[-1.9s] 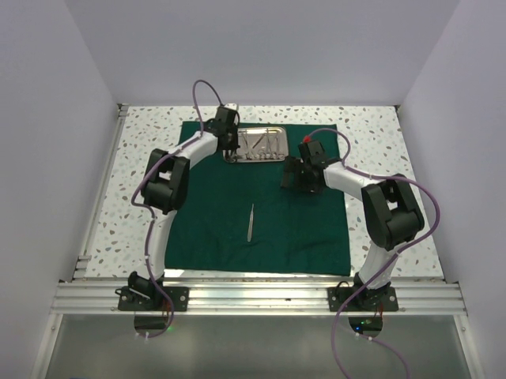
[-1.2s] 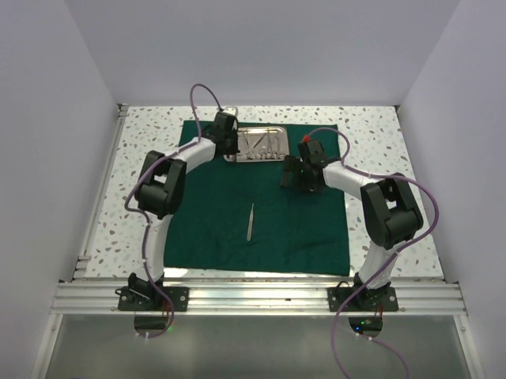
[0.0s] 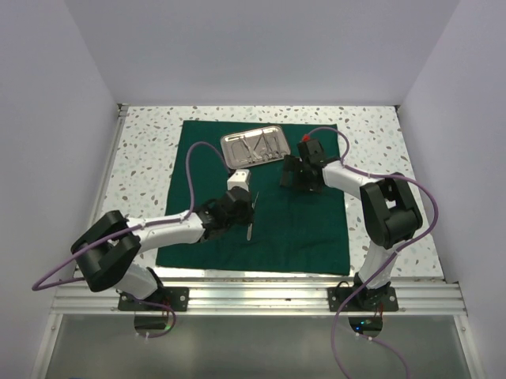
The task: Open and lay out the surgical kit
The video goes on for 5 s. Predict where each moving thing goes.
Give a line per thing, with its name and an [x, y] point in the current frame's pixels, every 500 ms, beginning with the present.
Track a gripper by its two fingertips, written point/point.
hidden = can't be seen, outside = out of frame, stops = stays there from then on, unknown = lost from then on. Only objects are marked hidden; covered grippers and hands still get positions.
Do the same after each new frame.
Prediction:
slim pointed steel tweezers: [254, 207] [257, 219] stops
robot's left gripper: [253, 210]/[253, 210] [245, 218]/[265, 217] [237, 156]/[257, 152] [229, 141]/[245, 138] [235, 135]/[247, 133] [241, 133]/[241, 133] [237, 130]/[250, 129] [238, 139]/[245, 138] [242, 145]/[246, 145] [244, 143]/[244, 143] [245, 132]/[256, 134]

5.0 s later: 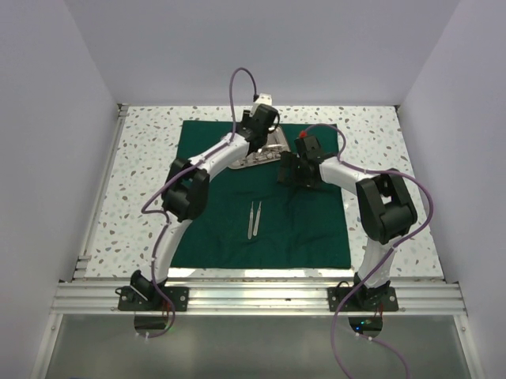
shiny flat steel tweezers: hidden hidden [251, 150] [251, 150] [251, 149] [248, 148] hidden hidden [202, 222] [202, 225] [202, 227]
robot's left gripper: [245, 132]/[256, 134] [244, 142]/[253, 144] [249, 139]/[257, 141] [254, 139]/[261, 140] [255, 141]/[256, 141] [247, 139]/[248, 139] [236, 129]/[237, 129] [216, 166]/[217, 166] [200, 211]/[201, 211] [192, 217]/[209, 217] [227, 159]/[243, 161]
robot's right gripper: [278, 182]/[302, 186] [278, 182]/[302, 186] [278, 181]/[301, 185] [277, 180]/[300, 184] [277, 181]/[301, 184] [296, 201]/[322, 205] [309, 187]/[337, 192] [307, 196]/[334, 200] [307, 198]/[334, 201] [309, 198]/[336, 200] [310, 196]/[338, 198]

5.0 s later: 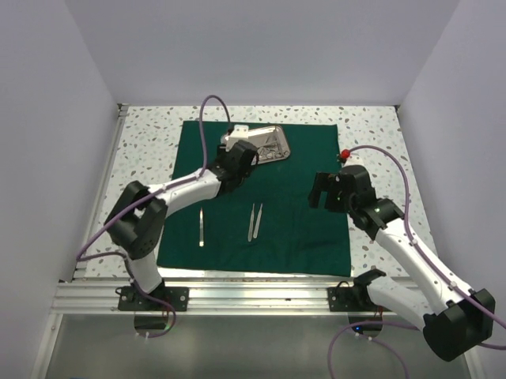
shiny flat steel tweezers: [266, 146] [266, 146] hidden hidden hidden hidden hidden hidden hidden [254, 150] hidden
robot's left gripper: [225, 163]/[241, 164] [261, 130]/[273, 136] [278, 134]/[286, 142] [277, 142]/[284, 149] [276, 145]/[278, 147] [273, 143]/[273, 143] [270, 133]/[281, 145] [269, 126]/[279, 138] [274, 138]/[275, 140] [266, 136]/[266, 136] [260, 134]/[260, 134]

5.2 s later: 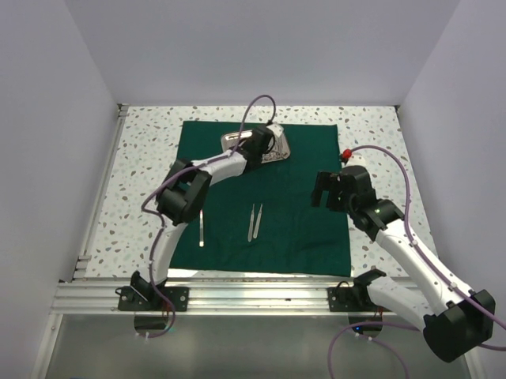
shiny flat steel tweezers: hidden hidden [210, 219] [206, 227] stops
thin V-shaped steel forceps: hidden hidden [257, 148] [257, 148] [257, 148] [257, 148] [256, 148] [253, 148] [251, 148] hidden [198, 219]
robot's left gripper: [248, 148]/[248, 148] [223, 161]/[223, 161] [210, 204]/[210, 204] [200, 214]/[212, 213] [222, 166]/[234, 165] [254, 131]/[263, 134] [259, 133]/[266, 136] [259, 140]/[259, 140] [245, 138]/[245, 138] [202, 175]/[202, 175] [200, 205]/[200, 205]
robot's right gripper: [313, 195]/[341, 197] [308, 197]/[335, 199] [305, 201]/[332, 202] [305, 201]/[332, 203] [305, 202]/[332, 203] [306, 201]/[333, 202] [306, 202]/[333, 204] [306, 202]/[333, 203] [306, 202]/[333, 203] [303, 201]/[329, 202] [302, 203]/[328, 204]

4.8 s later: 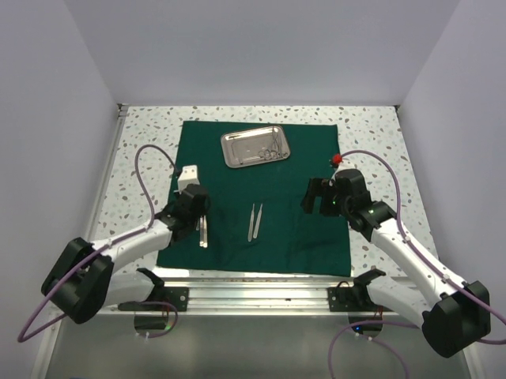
thin V-shaped steel forceps: [198, 215] [198, 223] [191, 230] stops
robot's left gripper: [197, 201]/[197, 201] [197, 209]/[198, 209] [192, 208]/[202, 206] [227, 159]/[235, 158] [233, 129]/[238, 129] [235, 138]/[239, 138] [231, 139]/[235, 139] [229, 136]/[233, 136] [229, 143]/[233, 142] [232, 140]/[236, 139] [230, 136]/[233, 136]

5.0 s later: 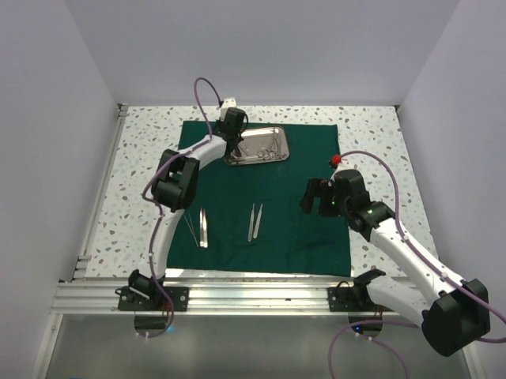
slender steel instrument: [239, 148] [237, 148] [234, 145] [231, 142] [243, 208] [251, 222] stops
robot's left gripper: [230, 136]/[233, 136] [233, 136]/[233, 136] [234, 133]/[234, 133] [233, 131]/[233, 131] [248, 189]/[248, 189] [252, 201]/[253, 201] [257, 156]/[271, 156] [268, 123]/[280, 125] [267, 133]/[279, 135] [266, 138]/[270, 139] [259, 141]/[259, 141]

